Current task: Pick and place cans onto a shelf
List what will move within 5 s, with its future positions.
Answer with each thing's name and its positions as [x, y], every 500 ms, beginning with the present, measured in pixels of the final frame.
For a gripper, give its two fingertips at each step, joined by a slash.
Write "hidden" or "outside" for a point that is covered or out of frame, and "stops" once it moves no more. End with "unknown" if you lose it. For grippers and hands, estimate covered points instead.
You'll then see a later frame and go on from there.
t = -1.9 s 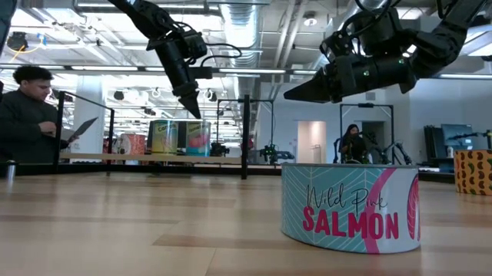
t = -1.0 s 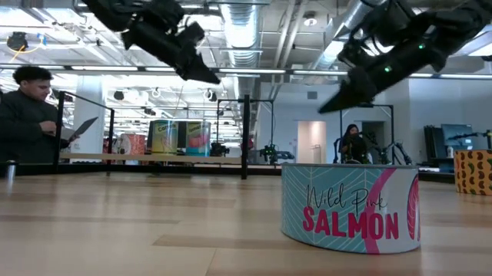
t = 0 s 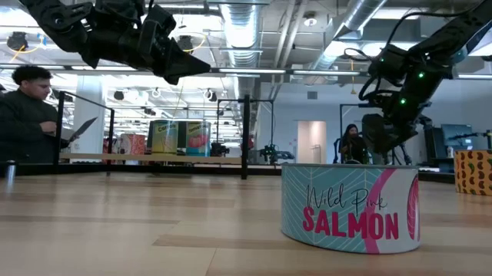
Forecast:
short yellow can with pink spots: hidden hidden [360, 163] [297, 163] [219, 162] [213, 173] [214, 173] [214, 173] [214, 173] [215, 165] [219, 146]
robot's left gripper: [210, 68]/[210, 68] [209, 69]/[209, 69] [208, 72]/[208, 72] [208, 72]/[208, 72] [207, 76]/[207, 76] [206, 78]/[206, 78] [203, 86]/[203, 86] [195, 95]/[195, 95] [207, 141]/[203, 143] [205, 169]/[202, 171] [205, 127]/[205, 127]
robot's right gripper: [375, 151]/[386, 149] [373, 171]/[384, 168] [359, 160]/[360, 160] [283, 127]/[283, 127] [218, 157]/[218, 157] [212, 160]/[213, 158] [261, 101]/[261, 101] [289, 107]/[289, 107] stops

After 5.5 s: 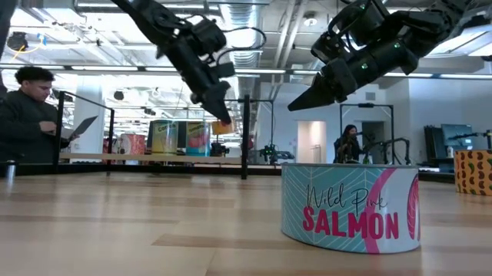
short yellow can with pink spots: [223, 126] [225, 143] [224, 143] [225, 147] stops
robot's left gripper: [229, 123]/[229, 123] [230, 140]/[230, 140] [229, 140]/[230, 140] [229, 141]/[230, 141] [228, 137]/[229, 138] [220, 110]/[222, 110] [201, 112]/[201, 113] [200, 115]/[200, 115] [194, 119]/[194, 119] [199, 116]/[199, 116] [202, 127]/[202, 127]

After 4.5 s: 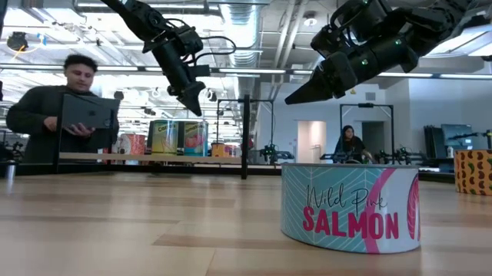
robot's left gripper: [199, 116]/[199, 116] [202, 127]/[202, 127] [194, 123]/[194, 123] [193, 121]/[193, 121] [214, 96]/[214, 96] [220, 126]/[220, 126] [227, 143]/[227, 143] [224, 144]/[224, 144] [221, 144]/[221, 144] [229, 107]/[229, 107] [209, 80]/[209, 80]

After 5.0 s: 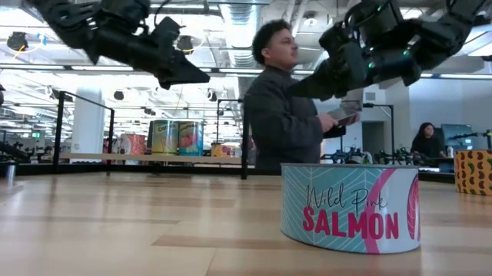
orange can with bean pattern: [477, 172] [477, 172] [477, 172] [461, 171] [351, 146] [257, 144] [214, 166] [214, 166] [214, 166] [200, 147] [184, 123]
robot's left gripper: [209, 80]/[209, 80] [198, 78]/[198, 78] [198, 80]/[198, 80] [197, 82]/[197, 82] [197, 82]/[197, 82] [197, 83]/[197, 83] [196, 87]/[196, 87] [196, 91]/[196, 91] [213, 123]/[212, 122] [219, 153]/[217, 156] [189, 113]/[189, 113]
robot's right gripper: [286, 91]/[286, 91] [362, 107]/[362, 107] [463, 132]/[464, 135] [482, 168]/[481, 164] [352, 116]/[352, 117] [247, 147]/[246, 147] [220, 142]/[218, 139] [258, 109]/[257, 109] [291, 112]/[291, 112] stops

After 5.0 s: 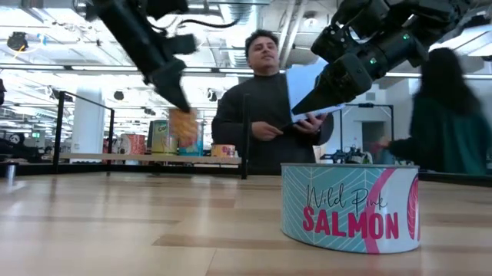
orange can with bean pattern: [184, 123] [114, 127] [118, 135] [121, 136] [122, 139] stops
robot's left gripper: [189, 113]/[189, 113] [126, 120]/[126, 120] [129, 127]/[130, 127] [131, 127]/[132, 127] [135, 129]/[135, 129] [134, 136]/[134, 136] [131, 135]/[133, 136] [141, 128]/[143, 129] [172, 96]/[173, 96] [142, 56]/[142, 56] outside
robot's right gripper: [293, 111]/[293, 111] [293, 111]/[293, 111] [293, 111]/[293, 111] [293, 111]/[293, 111] [293, 111]/[293, 111] [294, 110]/[293, 110] [293, 110]/[293, 110] [281, 85]/[281, 85] [289, 78]/[289, 78] [289, 68]/[289, 68] [289, 65]/[289, 65]

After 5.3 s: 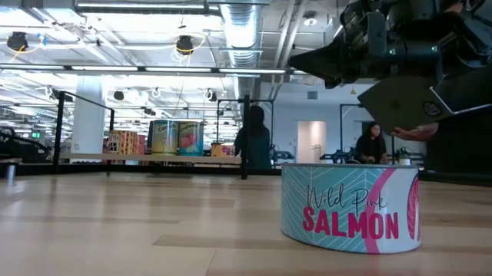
tall green and blue can: hidden hidden hidden hidden [150, 98] [166, 109] [162, 122] [157, 133] stops
robot's left gripper: outside outside outside outside [171, 68]/[171, 68] [170, 97]/[170, 97] [164, 114]/[164, 114] [164, 115]/[164, 115] [163, 115]/[164, 115] [172, 98]/[173, 98] [216, 70]/[217, 70]

